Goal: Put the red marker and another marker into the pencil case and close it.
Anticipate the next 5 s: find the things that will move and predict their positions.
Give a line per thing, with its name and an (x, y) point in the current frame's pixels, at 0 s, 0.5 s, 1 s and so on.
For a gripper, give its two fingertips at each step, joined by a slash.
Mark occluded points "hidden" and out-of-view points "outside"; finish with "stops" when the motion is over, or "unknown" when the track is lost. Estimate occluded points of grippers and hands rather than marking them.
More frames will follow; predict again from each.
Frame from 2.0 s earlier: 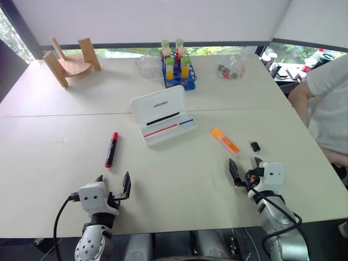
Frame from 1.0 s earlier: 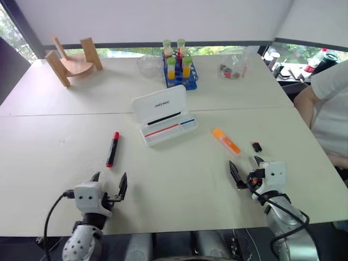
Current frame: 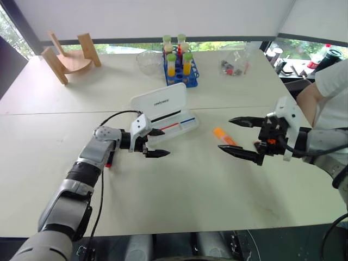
translucent white pencil case: (164, 115) (166, 124) (167, 132) (170, 139) (170, 139) (170, 139) (170, 139) (170, 139) (170, 138) (167, 138) (167, 138)
red-capped black marker: (112, 150) (112, 150) (112, 150) (112, 150) (114, 148) (107, 148) (145, 142) (170, 144) (168, 147) stops
orange highlighter: (228, 141) (228, 141) (228, 141) (228, 141) (228, 141) (228, 141) (228, 141) (228, 141) (228, 141) (226, 140) (194, 147)
left gripper: (165, 133)/(171, 153) (163, 141)/(166, 161) (160, 148)/(162, 169) (156, 147)/(158, 174) (99, 127)/(121, 133) (102, 141)/(114, 141) (147, 138)/(152, 141) (178, 138)/(178, 147) (169, 131)/(171, 155) (125, 132)/(132, 162) (120, 132)/(127, 162)
right gripper: (228, 121)/(217, 146) (228, 118)/(217, 143) (228, 115)/(216, 141) (228, 113)/(216, 139) (225, 116)/(216, 141) (227, 127)/(224, 156) (229, 124)/(224, 152) (231, 123)/(225, 151) (233, 125)/(223, 151) (227, 133)/(214, 146) (193, 140)/(186, 153)

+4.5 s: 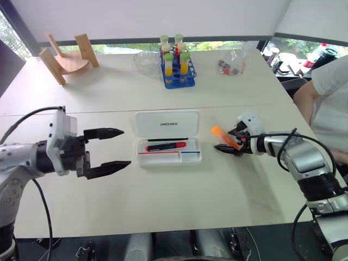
orange highlighter: (226, 140) (194, 147) (162, 153) (156, 156) (158, 157) (154, 158) (154, 158) (157, 157) stops
small black eraser: hidden hidden hidden hidden hidden (251, 141) (251, 139) (198, 145) (190, 151) (191, 156) (192, 156)
left gripper: (125, 132)/(132, 162) (120, 132)/(127, 162) (115, 132)/(123, 162) (117, 131)/(126, 162) (120, 130)/(128, 162) (132, 129)/(138, 160) (131, 128)/(138, 158) (132, 127)/(139, 157) (132, 133)/(140, 163) (133, 131)/(140, 157) (140, 124)/(144, 139)
right gripper: (227, 133)/(214, 146) (193, 140)/(186, 153) (159, 147)/(157, 159) (156, 139)/(154, 156) (162, 128)/(160, 152) (266, 135)/(246, 146) (253, 138)/(248, 140) (195, 143)/(195, 148) (190, 144)/(191, 157) (197, 140)/(198, 163) (215, 135)/(212, 160)

